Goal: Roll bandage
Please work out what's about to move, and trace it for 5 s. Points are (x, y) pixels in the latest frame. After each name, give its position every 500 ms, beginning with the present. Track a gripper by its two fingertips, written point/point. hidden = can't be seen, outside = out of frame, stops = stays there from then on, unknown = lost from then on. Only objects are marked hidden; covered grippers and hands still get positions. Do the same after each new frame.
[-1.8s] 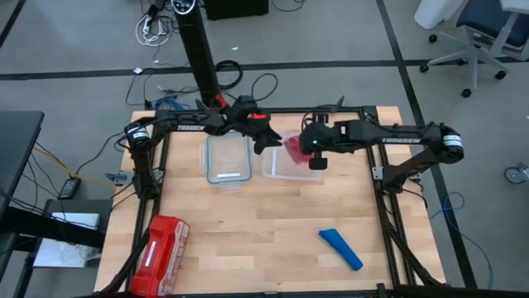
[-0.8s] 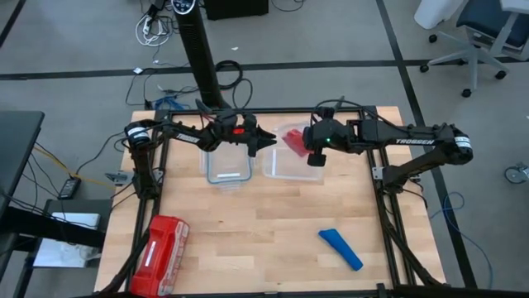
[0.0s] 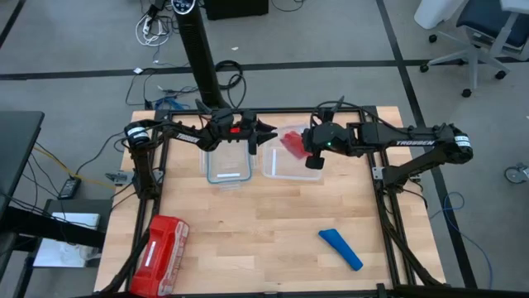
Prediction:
clear bag with red contents: (292, 143) (291, 145) (284, 145) (288, 153) (292, 157) (294, 157) (295, 156) (296, 155) (298, 154) (302, 154) (296, 155)
robot's left gripper: (277, 130)/(278, 135) (277, 135)/(277, 135) (276, 138)/(276, 138) (283, 145)/(283, 145) (288, 147)/(288, 148) (290, 147)/(290, 148) (291, 145)/(291, 146) (290, 145)/(290, 149) (287, 142)/(288, 151) (294, 149)/(294, 156) (286, 142)/(286, 150)
robot's right gripper: (301, 136)/(301, 136) (301, 136)/(301, 136) (313, 148)/(315, 142) (310, 153)/(312, 147) (298, 152)/(300, 146) (299, 151)/(300, 146) (301, 151)/(302, 148) (303, 149)/(303, 149) (306, 147)/(306, 147) (311, 150)/(311, 150) (306, 150)/(306, 150)

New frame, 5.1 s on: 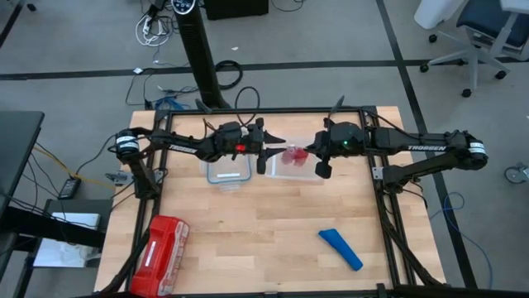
robot's right gripper: (304, 150)/(304, 150) (302, 148)/(302, 148) (302, 149)/(302, 147) (302, 144)/(303, 139) (297, 147)/(299, 142) (291, 148)/(292, 144) (292, 146)/(293, 144) (294, 147)/(294, 146) (296, 151)/(296, 150) (300, 153)/(300, 153) (296, 149)/(297, 145)

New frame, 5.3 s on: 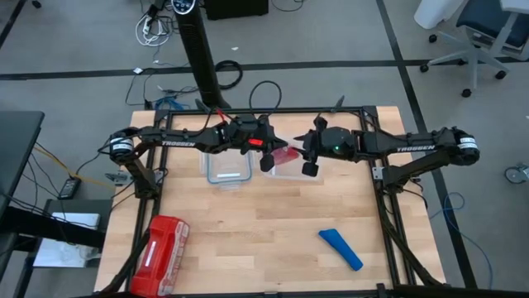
clear bag with red contents: (286, 153) (286, 153) (285, 153) (285, 153) (282, 154) (281, 154) (279, 151) (277, 150) (274, 154) (274, 161) (276, 170)
robot's left gripper: (287, 145)/(287, 145) (288, 143)/(288, 143) (288, 144)/(288, 144) (288, 144)/(288, 144) (288, 145)/(288, 145) (287, 142)/(287, 142) (284, 139)/(284, 139) (280, 138)/(280, 138) (277, 140)/(277, 140) (279, 160)/(279, 160) (279, 163)/(279, 163)
robot's right gripper: (292, 148)/(294, 140) (290, 149)/(292, 140) (290, 144)/(291, 142) (291, 144)/(292, 143) (292, 148)/(293, 147) (292, 150)/(293, 148) (294, 151)/(295, 150) (297, 153)/(297, 152) (300, 157)/(301, 153) (305, 169)/(306, 163) (301, 180)/(301, 175)

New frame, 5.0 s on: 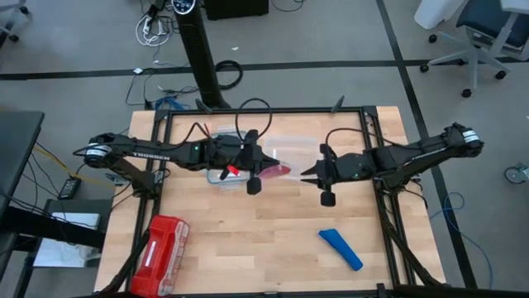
clear bag with red contents: (276, 170) (277, 171) (278, 172) (280, 173) (284, 178) (292, 184) (300, 191) stops
robot's left gripper: (279, 163)/(279, 163) (280, 160)/(280, 160) (283, 160)/(283, 160) (284, 163)/(284, 163) (291, 168)/(291, 168) (290, 171)/(290, 171) (287, 181)/(287, 183) (287, 180)/(288, 186) (288, 175)/(289, 183) (292, 177)/(293, 185) (293, 179)/(293, 180)
robot's right gripper: (301, 180)/(301, 175) (294, 177)/(294, 169) (294, 176)/(294, 164) (293, 167)/(293, 156) (293, 172)/(293, 163) (299, 169)/(299, 169) (307, 182)/(307, 182) stops

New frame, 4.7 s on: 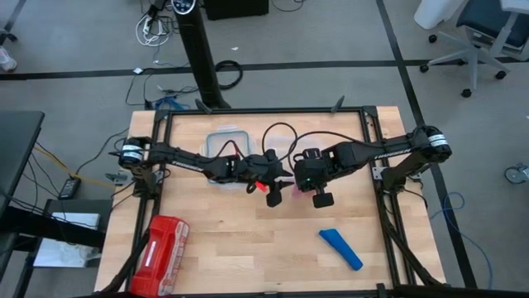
robot's left gripper: (293, 176)/(294, 183) (293, 179)/(293, 179) (293, 181)/(293, 181) (293, 182)/(293, 182) (291, 183)/(291, 183) stops
robot's right gripper: (306, 183)/(306, 183) (306, 184)/(306, 183) (301, 187)/(298, 180) (301, 190)/(297, 181) (301, 191)/(297, 183) (303, 195)/(298, 188) (316, 196)/(310, 190) (324, 200)/(318, 193) (313, 199)/(308, 193) (299, 192)/(294, 184) (300, 192)/(296, 184)

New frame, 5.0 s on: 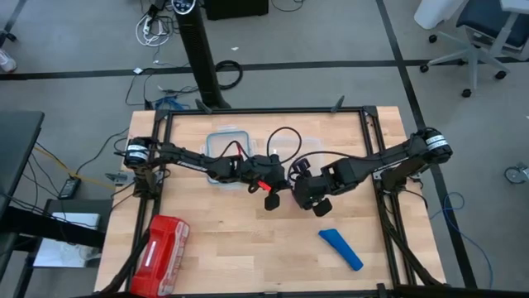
blue rolled bandage: (341, 249) (341, 249) (341, 249) (341, 249) (341, 249) (341, 249) (341, 249) (341, 249) (342, 248) (344, 243) (337, 221)
robot's right gripper: (300, 192)/(296, 184) (315, 210)/(313, 201) (330, 243)/(333, 235) (349, 262)/(356, 255) (352, 264)/(365, 254) (355, 268)/(367, 258) (351, 263)/(362, 255) (347, 264)/(359, 256) (350, 266)/(361, 258) (354, 262)/(359, 257) (361, 228)/(366, 222)

